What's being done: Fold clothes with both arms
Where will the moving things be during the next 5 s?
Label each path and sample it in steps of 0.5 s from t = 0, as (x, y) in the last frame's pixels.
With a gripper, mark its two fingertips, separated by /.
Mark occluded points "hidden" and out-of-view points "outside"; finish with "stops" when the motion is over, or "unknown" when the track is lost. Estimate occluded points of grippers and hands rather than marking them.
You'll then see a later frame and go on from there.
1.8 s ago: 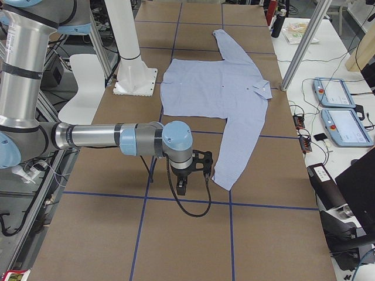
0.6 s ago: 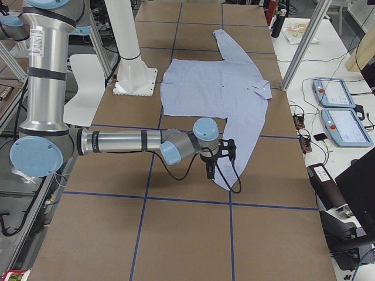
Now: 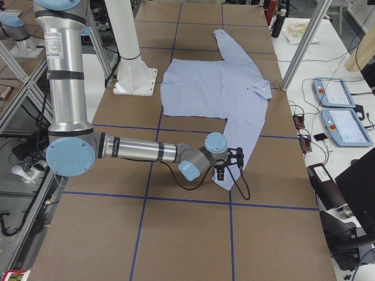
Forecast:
light blue long-sleeved shirt: (220, 98) (220, 98) (220, 98) (220, 98) (220, 98) (220, 96) (219, 94) (218, 91) (217, 88) stops
robot's right gripper: (221, 162)/(221, 177) (219, 166)/(219, 178) (217, 170)/(217, 181) (215, 172)/(216, 182) (215, 175)/(215, 180) (221, 165)/(221, 165) (236, 128)/(236, 129) (236, 93)/(236, 93) (232, 75)/(232, 75) (228, 72)/(228, 73) (228, 68)/(229, 71)

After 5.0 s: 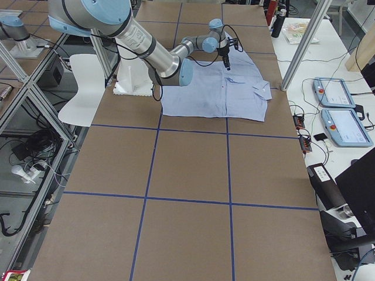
robot's left gripper: outside outside outside outside/(218, 2) (220, 11)/(217, 16) (217, 20)/(216, 24) (216, 28)/(216, 32) (216, 32)/(216, 35) (216, 33)/(216, 36) stops
robot's right gripper: (229, 67)/(229, 70) (231, 64)/(232, 72) (243, 71)/(245, 80) (244, 84)/(248, 95) (235, 111)/(241, 124) (231, 119)/(238, 133) stops

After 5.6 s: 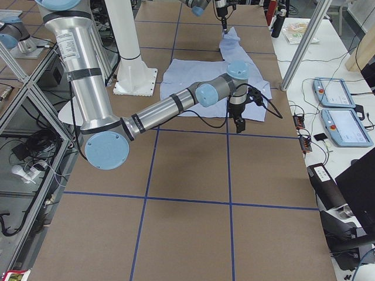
robot's left gripper: (226, 36)/(226, 36) (229, 50)/(229, 50) (233, 64)/(233, 64) (226, 75)/(226, 75) (218, 85)/(220, 88) (215, 84)/(218, 90) (212, 73)/(212, 80) (208, 55)/(206, 60) (203, 42)/(199, 48) (198, 36)/(194, 41) (194, 33)/(190, 37)
robot's right gripper: (231, 118)/(238, 132) (231, 119)/(238, 132) (231, 118)/(238, 132) (231, 119)/(238, 133) (231, 119)/(238, 133) (231, 118)/(237, 132) (224, 106)/(226, 120) (208, 94)/(207, 107) (193, 92)/(190, 104) (182, 91)/(179, 103) (178, 92)/(175, 104)

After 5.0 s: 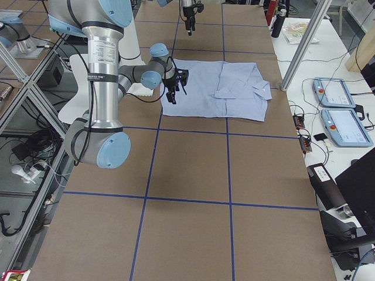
robot's left gripper: (194, 33)/(190, 37) (188, 37)/(186, 40) (185, 47)/(183, 51) (182, 50)/(180, 55) (180, 52)/(179, 58) (180, 53)/(178, 59) (179, 54)/(178, 60) (177, 57)/(176, 63) (177, 59)/(176, 64) stops

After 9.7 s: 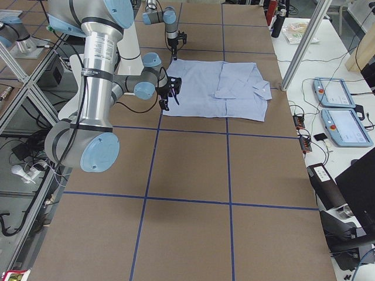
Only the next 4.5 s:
robot's right gripper: (171, 98)/(168, 110) (165, 98)/(161, 109) (165, 104)/(162, 113) (166, 108)/(164, 114) stops

